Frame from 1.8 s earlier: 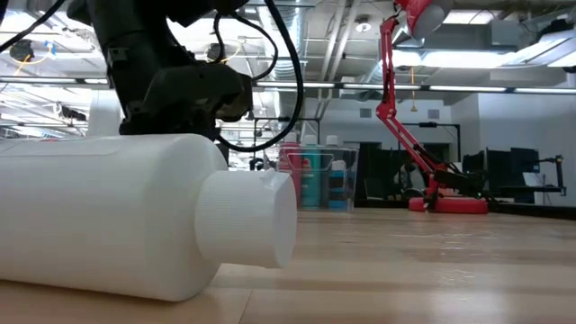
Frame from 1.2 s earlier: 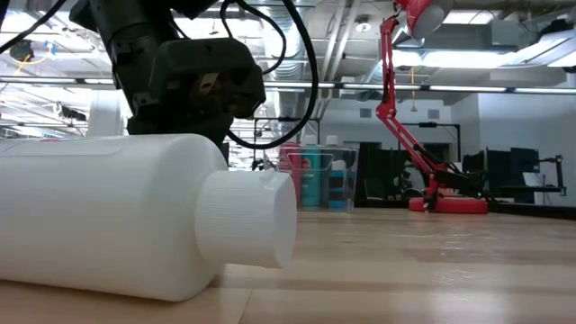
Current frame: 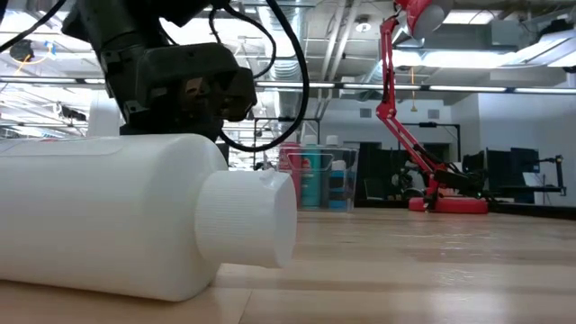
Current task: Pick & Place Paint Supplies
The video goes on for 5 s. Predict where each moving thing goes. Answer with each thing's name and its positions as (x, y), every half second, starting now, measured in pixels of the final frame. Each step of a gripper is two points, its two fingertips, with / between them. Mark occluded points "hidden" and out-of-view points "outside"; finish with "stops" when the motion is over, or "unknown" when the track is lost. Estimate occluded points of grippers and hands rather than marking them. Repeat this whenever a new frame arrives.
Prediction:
robot's left gripper: (205, 251)/(205, 251) (218, 245)/(218, 245) (222, 241)/(222, 241) (223, 235)/(223, 235) (222, 235)/(222, 235) (235, 228)/(235, 228) (255, 219)/(255, 219) (263, 212)/(263, 212) (258, 215)/(258, 215) (220, 155)/(221, 155) (163, 127)/(163, 127)
robot's right gripper: outside outside outside/(360, 55) (309, 83)/(330, 134) (281, 171)/(305, 196) (266, 190)/(290, 213) (265, 189)/(289, 212) (286, 209)/(305, 224) (287, 210)/(303, 222) (273, 197)/(291, 213) (271, 213)/(286, 220)

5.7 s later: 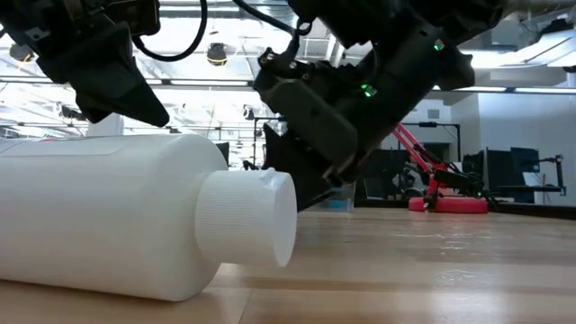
black-handled paintbrush: hidden hidden hidden hidden (257, 225) (249, 216) (235, 196) (234, 193) (231, 191) (228, 187) (222, 176)
robot's left gripper: (167, 123)/(167, 122) (168, 121)/(168, 120) (170, 118)/(170, 118) (175, 116)/(175, 115) (179, 160)/(175, 151) (198, 190)/(197, 181) (198, 188)/(192, 179) (200, 185)/(192, 179) (202, 187)/(197, 182) (198, 190)/(195, 187) (194, 194)/(188, 189)
robot's right gripper: (255, 263)/(271, 254) (274, 269)/(281, 261) (285, 273)/(289, 265) (296, 270)/(297, 270) (324, 228)/(324, 228) (319, 221)/(319, 221) (295, 178)/(295, 178) (292, 177)/(292, 177) (289, 177)/(289, 177) (288, 176)/(288, 176) (281, 167)/(281, 167)

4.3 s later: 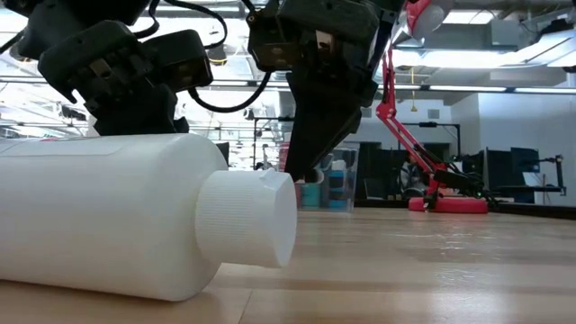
black-handled paintbrush: (230, 191) (224, 180) (220, 172) (221, 173) (220, 177) (226, 166) (240, 134) (258, 87) (278, 34) hidden hidden
robot's left gripper: (200, 190)/(197, 186) (195, 192)/(189, 188) (194, 194)/(189, 190) (187, 193)/(186, 192) (184, 195)/(183, 195) (200, 182)/(200, 182) (231, 146)/(231, 145) (265, 92)/(265, 91) (277, 64)/(277, 63) outside outside
robot's right gripper: (289, 176)/(289, 176) (287, 176)/(287, 176) (278, 163)/(278, 163) (280, 163)/(282, 165) (252, 123)/(261, 133) (253, 35)/(262, 53) outside outside outside outside outside

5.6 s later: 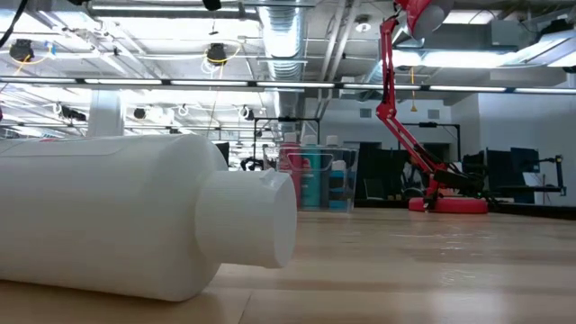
robot's left gripper: outside outside outside outside outside outside outside outside outside outside (271, 3)/outside

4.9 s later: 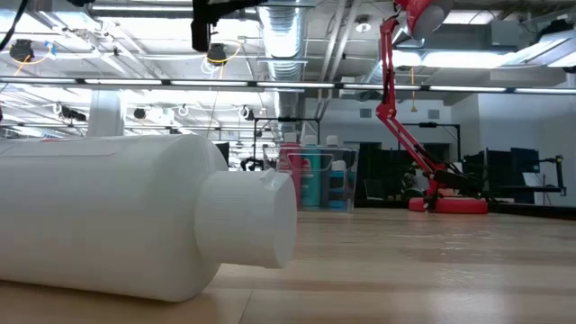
robot's left gripper: outside (275, 16)/outside outside outside outside outside outside outside outside outside outside

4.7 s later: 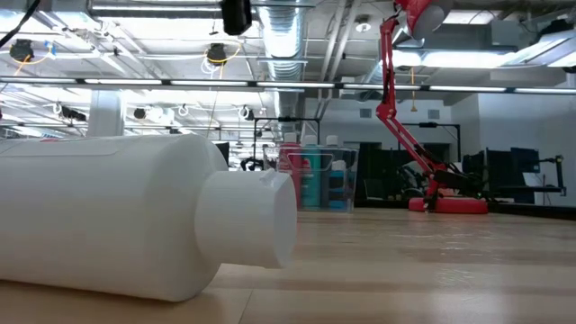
robot's left gripper: outside outside (119, 14)/outside (28, 82)/outside (61, 81)/outside (68, 119)/outside (74, 104)/outside (54, 150)/outside (71, 205)/outside (97, 200)/outside (86, 196)/outside

